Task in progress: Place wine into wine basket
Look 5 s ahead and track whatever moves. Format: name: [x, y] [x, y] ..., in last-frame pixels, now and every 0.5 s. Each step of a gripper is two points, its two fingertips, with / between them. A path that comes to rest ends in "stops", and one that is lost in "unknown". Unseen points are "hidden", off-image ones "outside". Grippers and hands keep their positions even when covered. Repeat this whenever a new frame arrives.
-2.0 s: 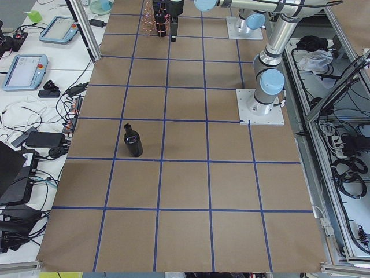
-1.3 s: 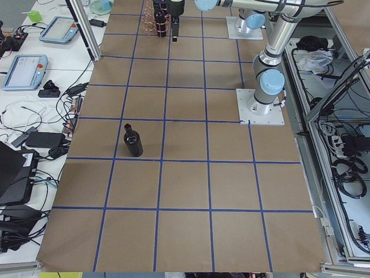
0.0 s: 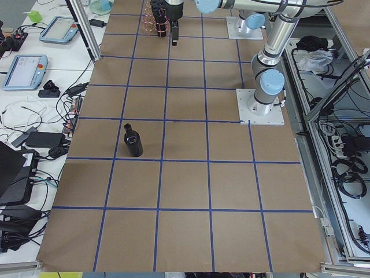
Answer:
dark wine bottle: [133, 142] [133, 142] [133, 142] [133, 142] [133, 142] [133, 142] [133, 142] [133, 139] [133, 137] [140, 113] [149, 86]
robot's left gripper: [173, 49]/[171, 37] [164, 72]/[161, 57] [152, 101]/[151, 84] [137, 127]/[141, 110] [126, 137]/[132, 120] [124, 137]/[129, 121] [125, 136]/[129, 123] [127, 135]/[129, 127] [128, 131]/[130, 126] [128, 103]/[129, 97] [140, 70]/[140, 65]

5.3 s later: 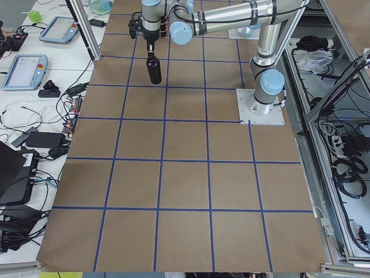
dark wine bottle: [154, 69] [163, 69] [173, 70] [179, 70] [181, 70] stops
robot's left gripper: [150, 59]/[150, 54] [165, 56]/[165, 52] [174, 58]/[173, 54] [176, 60]/[176, 56] [177, 60]/[177, 57] [179, 61]/[178, 57] [174, 54]/[172, 42] [160, 54]/[160, 42] [161, 66]/[161, 53] [162, 72]/[162, 59] [162, 73]/[163, 59]
robot's right gripper: outside outside outside outside outside outside outside outside outside [180, 15]/[182, 6] [186, 38]/[187, 28]

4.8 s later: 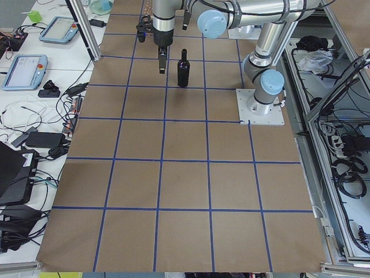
dark wine bottle: [183, 71] [183, 71] [183, 71] [183, 71] [183, 70] [183, 65] [184, 44] [184, 24] hidden hidden hidden
robot's left gripper: [162, 73]/[162, 60] [162, 72]/[163, 59] [162, 72]/[163, 59] [162, 71]/[164, 58] [162, 71]/[164, 58] [162, 71]/[164, 58] [162, 71]/[164, 58] [163, 63]/[164, 50] [166, 46]/[166, 35] [168, 42]/[168, 31] [170, 40]/[169, 28]
robot's right gripper: [184, 27]/[186, 18] [187, 44]/[188, 35] [184, 54]/[185, 44] [183, 58]/[184, 48] [183, 58]/[184, 53] [183, 55]/[183, 51] [180, 34]/[180, 30] [184, 10]/[183, 6] outside outside outside

